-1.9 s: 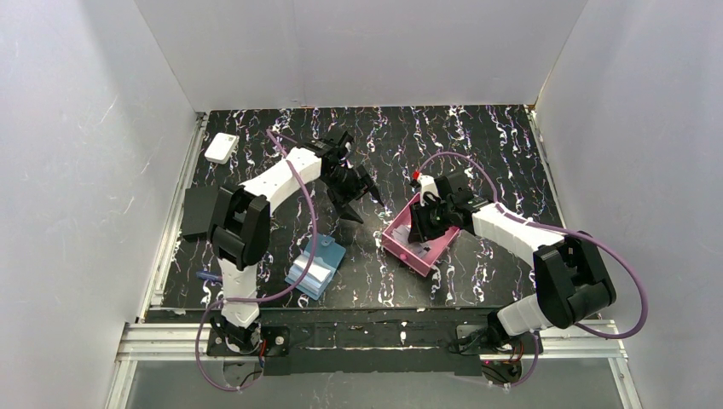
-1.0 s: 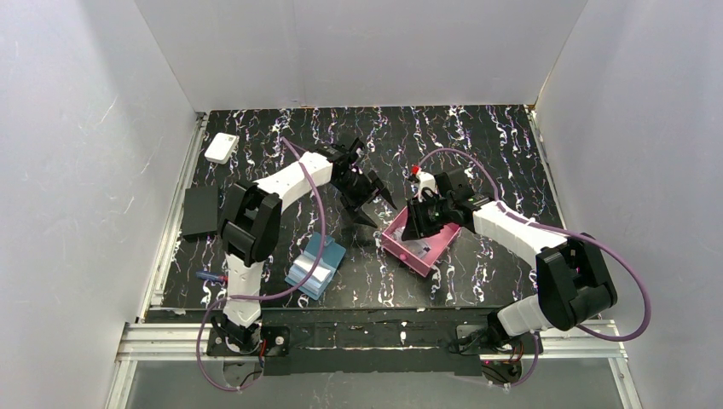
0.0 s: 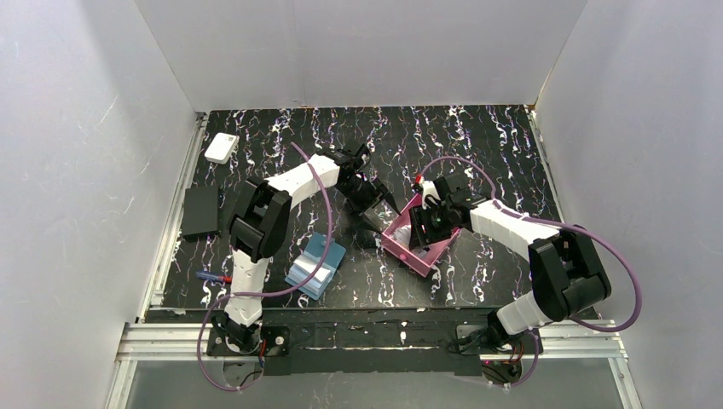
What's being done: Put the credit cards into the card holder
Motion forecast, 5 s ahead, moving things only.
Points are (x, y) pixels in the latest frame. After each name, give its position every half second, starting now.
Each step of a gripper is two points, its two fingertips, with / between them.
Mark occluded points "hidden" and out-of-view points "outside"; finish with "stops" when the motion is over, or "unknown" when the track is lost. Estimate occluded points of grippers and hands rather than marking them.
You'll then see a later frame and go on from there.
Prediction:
robot's left gripper: (383, 231)/(400, 216) (385, 232)/(401, 217) (385, 232)/(401, 217) (385, 233)/(401, 217) (385, 233)/(402, 217) (385, 235)/(401, 220) (386, 237)/(403, 221) (381, 237)/(397, 223) (365, 248)/(383, 222) (379, 254)/(392, 229) (386, 237)/(394, 224)
robot's right gripper: (410, 246)/(423, 242) (407, 247)/(421, 243) (410, 247)/(419, 245) (409, 248)/(421, 245) (413, 248)/(422, 246) (409, 248)/(414, 246) (403, 245)/(407, 244) (407, 248)/(420, 244) (402, 245)/(414, 242) stops

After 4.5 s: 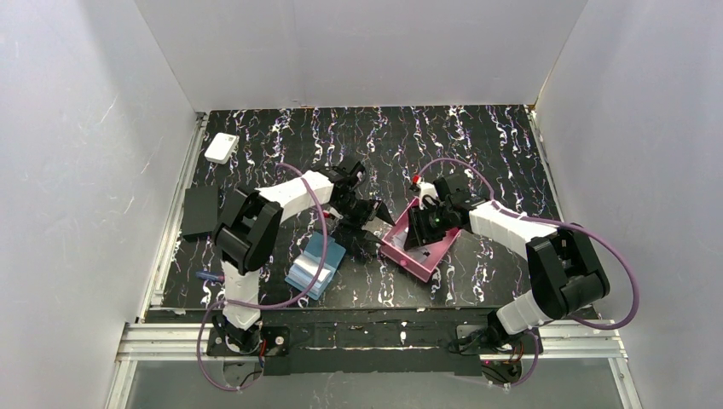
silver credit card: (408, 238) (411, 238) (411, 238) (411, 239) (409, 240) (408, 241) (406, 239) (426, 223) (409, 208) hidden hidden
robot's left gripper: (385, 243)/(393, 228) (380, 236)/(387, 224) (381, 236)/(389, 224) (381, 236)/(389, 224) (382, 234)/(390, 221) (382, 233)/(391, 221) (376, 228)/(391, 209) (315, 218)/(338, 205) (272, 258)/(290, 244) (288, 281)/(295, 270) (287, 278)/(294, 266)
robot's right gripper: (405, 247)/(414, 245) (406, 243)/(419, 240) (405, 244)/(416, 241) (406, 245)/(412, 243) (404, 245)/(408, 244) (401, 248)/(405, 248) (410, 240)/(410, 240) (433, 219)/(433, 219) (363, 246)/(363, 246) (335, 281)/(335, 281) (328, 285)/(328, 285)

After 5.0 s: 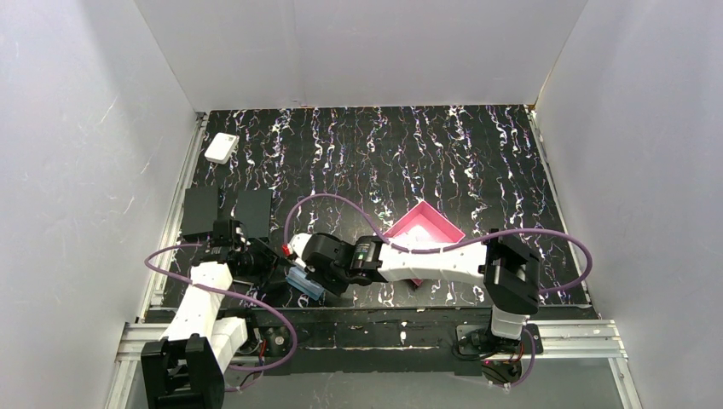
silver credit card: hidden hidden hidden hidden hidden (317, 259) (325, 258) (323, 243) (316, 226) (326, 235) (339, 252)
robot's left gripper: (288, 278)/(294, 267) (287, 278)/(294, 266) (287, 278)/(294, 266) (285, 280)/(294, 264) (284, 278)/(294, 262) (294, 277)/(301, 268) (304, 276)/(309, 270) (306, 253)/(317, 240) (307, 245)/(315, 231) (308, 262)/(315, 251) (305, 278)/(310, 273)
robot's right gripper: (329, 286)/(329, 286) (326, 287)/(326, 287) (326, 285)/(326, 285) (331, 279)/(331, 279) (334, 272)/(334, 272) (343, 258)/(343, 258) (338, 261)/(338, 261) (326, 239)/(326, 239) (323, 226)/(323, 226) (335, 239)/(335, 239) (346, 253)/(346, 253)

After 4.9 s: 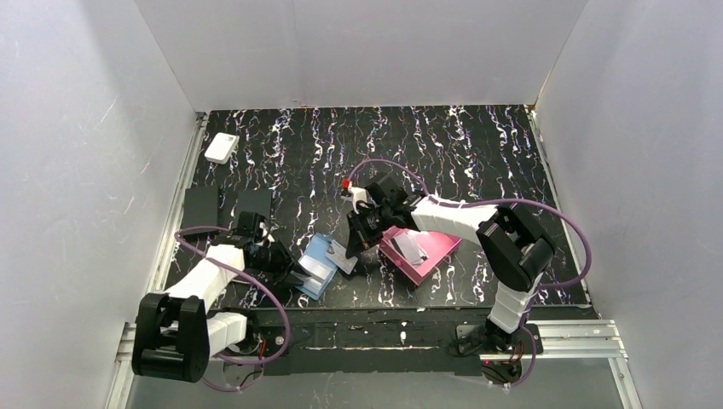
silver credit card: (341, 256) (323, 225) (319, 211) (317, 211) (313, 232) (309, 254) (312, 262) (313, 266) stops
robot's left gripper: (304, 282)/(310, 276) (311, 246)/(319, 232) (313, 220)/(314, 214) (313, 212)/(313, 211) (298, 232)/(298, 232) (306, 255)/(306, 255) (312, 260)/(312, 260) (310, 269)/(310, 269) stops
robot's right gripper: (347, 255)/(347, 255) (330, 224)/(330, 224) (327, 208)/(327, 208) (327, 207)/(327, 207) (327, 218)/(332, 217) (333, 259)/(333, 259) stops

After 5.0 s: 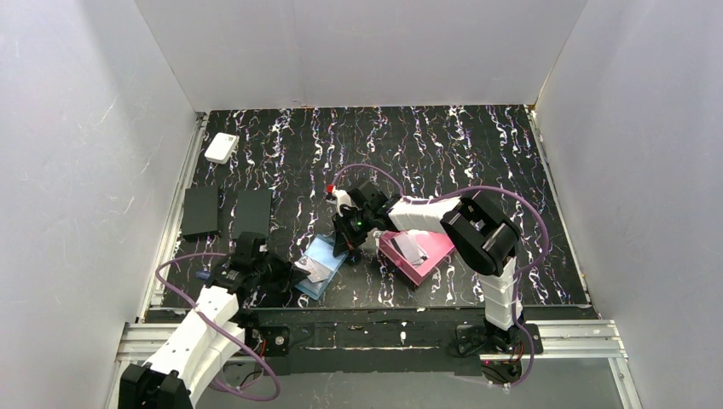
blue card holder: (317, 267) (317, 267) (317, 267) (317, 266) (317, 265) (316, 264) (316, 263) (315, 264) (311, 267) (307, 271) (302, 275)
robot's left gripper: (308, 274)/(308, 274) (308, 270)/(308, 270) (309, 268)/(309, 268) (310, 267)/(310, 267) (307, 264)/(307, 264) (311, 263)/(311, 263) (314, 262)/(314, 262) (314, 263)/(317, 258) (311, 267)/(316, 261) (312, 266)/(321, 258) (312, 268)/(317, 264)

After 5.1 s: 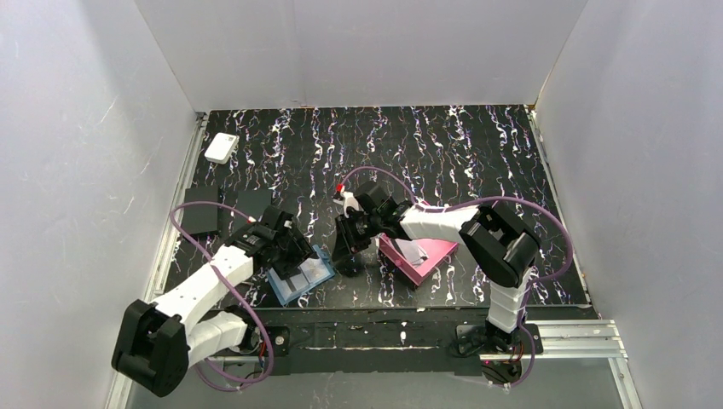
blue card holder: (300, 276) (300, 276) (300, 276) (300, 276) (300, 276) (300, 276) (300, 275) (301, 274) (306, 270) (311, 266) (314, 263)
robot's left gripper: (302, 269)/(317, 258) (307, 266)/(309, 265) (306, 273)/(306, 273) (306, 274)/(306, 274) (306, 274)/(306, 274) (306, 274)/(306, 274) (306, 274)/(306, 274) (300, 275)/(303, 273) (289, 273)/(302, 261) (293, 276)/(304, 261) (285, 279)/(297, 265)
robot's right gripper: (332, 258)/(336, 257) (328, 260)/(332, 259) (324, 260)/(329, 259) (324, 266)/(330, 265) (323, 271)/(329, 270) (323, 271)/(328, 271) (316, 268)/(320, 268) (317, 269)/(317, 269) (329, 254)/(329, 254) (318, 265)/(321, 262) (305, 271)/(312, 267)

